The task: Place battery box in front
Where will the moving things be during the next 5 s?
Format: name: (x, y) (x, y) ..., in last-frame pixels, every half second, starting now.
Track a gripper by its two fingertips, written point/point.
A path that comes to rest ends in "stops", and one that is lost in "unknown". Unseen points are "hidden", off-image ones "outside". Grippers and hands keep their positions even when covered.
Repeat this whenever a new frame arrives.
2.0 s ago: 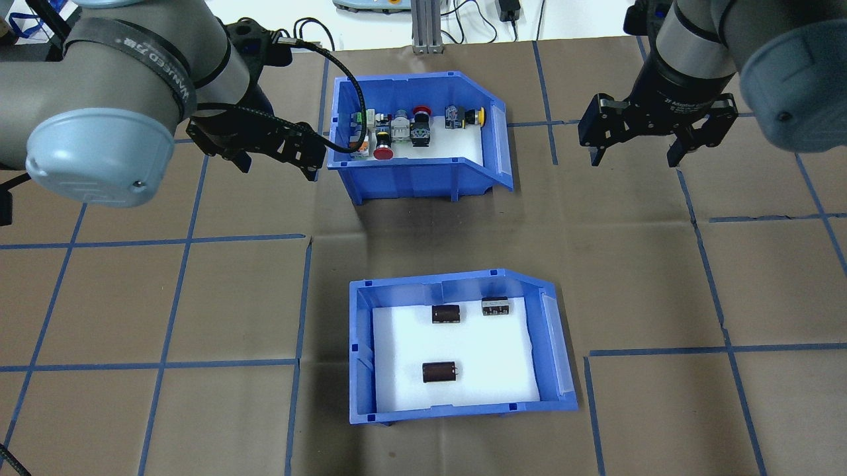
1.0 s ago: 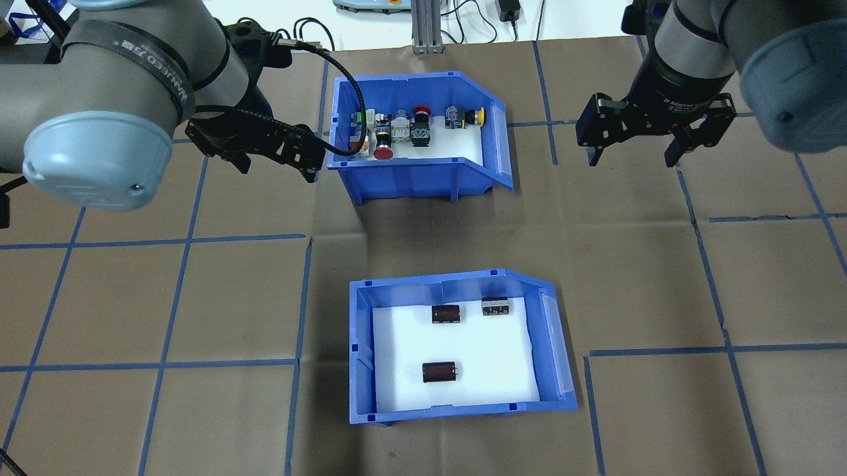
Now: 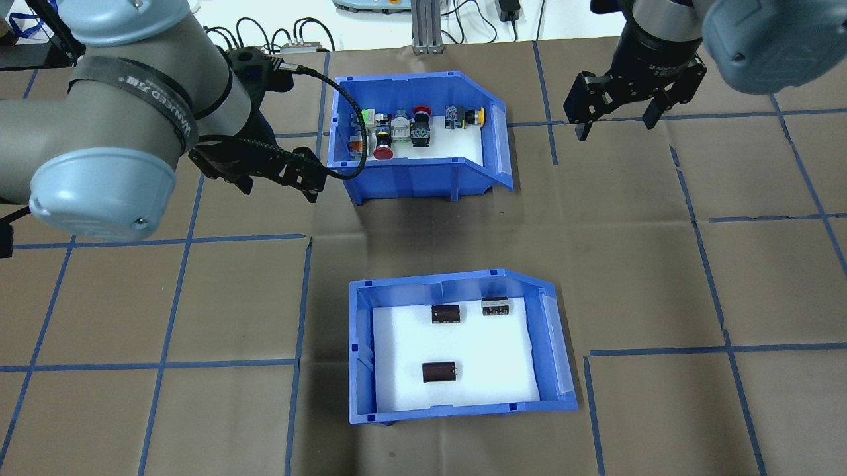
blue bin with batteries: (459, 346) (459, 346) (459, 346) (459, 346) (459, 346) (459, 346) (459, 346) (458, 346) (447, 335) (396, 302) (364, 242)
blue bin with push buttons: (418, 136) (418, 136) (418, 136) (418, 136) (418, 136) (418, 136) (418, 136) (419, 135) (427, 125) (495, 88) (558, 92)
robot's left gripper: (254, 190)/(314, 198) (268, 262)/(331, 251) (323, 370)/(372, 323) (395, 456)/(409, 384) (425, 458)/(423, 387) (431, 453)/(427, 385) (446, 444)/(444, 403) (446, 416)/(446, 416) (425, 400)/(425, 400) (368, 368)/(368, 368) (323, 292)/(323, 292)
robot's right gripper: (582, 135)/(644, 125) (549, 118)/(599, 94) (476, 129)/(506, 91) (421, 154)/(433, 110) (401, 177)/(402, 134) (400, 185)/(402, 145) (405, 185)/(406, 171) (403, 171)/(404, 168) (419, 147)/(420, 144) (477, 117)/(477, 113) (564, 123)/(564, 120)

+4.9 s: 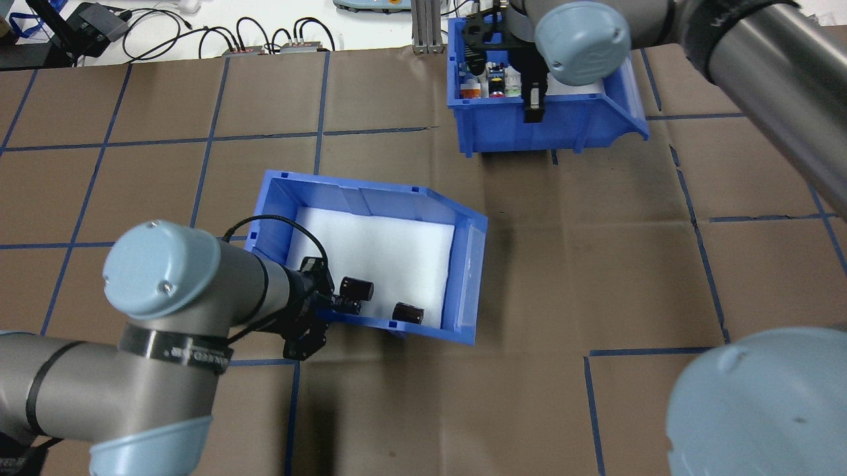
blue bin with batteries: (367, 258) (356, 180) (374, 134) (408, 120) (425, 120) (430, 126) (430, 128) (429, 128) (426, 132) stops
blue bin with push buttons: (544, 87) (617, 113) (656, 147) (664, 181) (668, 205) (664, 236) (656, 255) (647, 259) (619, 267) (587, 278) (542, 293)
robot's left gripper: (330, 308)/(330, 308) (317, 225)/(317, 225) (345, 178)/(345, 178) (396, 162)/(396, 162) (413, 165)/(413, 165) (414, 169)/(414, 169) (415, 169)/(415, 168) (416, 179)/(414, 151) (415, 187)/(411, 146) (398, 182)/(403, 139) (324, 167)/(364, 127)
robot's right gripper: (545, 119)/(544, 116) (628, 141)/(627, 138) (663, 174)/(662, 171) (680, 224)/(679, 220) (681, 264)/(679, 260) (672, 300)/(671, 295) (662, 309)/(661, 304) (655, 312)/(654, 307) (617, 325)/(616, 320) (574, 347)/(574, 342) (535, 352)/(535, 347)

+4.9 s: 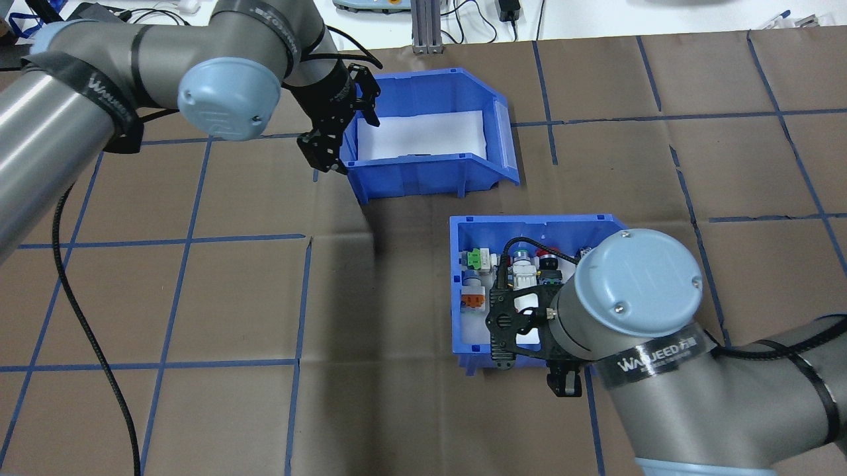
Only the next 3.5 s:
blue bin with push buttons: (552, 292) (504, 298) (492, 303) (491, 310) stops
robot's left gripper: (338, 170)/(371, 128) (266, 151)/(325, 133) (198, 152)/(264, 156) (183, 153)/(249, 164) (188, 181)/(254, 193) stops
robot's right gripper: (545, 353)/(545, 348) (491, 357)/(490, 352) (479, 371)/(478, 349) (479, 394)/(478, 331) (486, 381)/(486, 315) (515, 326)/(533, 264) (564, 258)/(612, 218) (582, 193)/(650, 183)

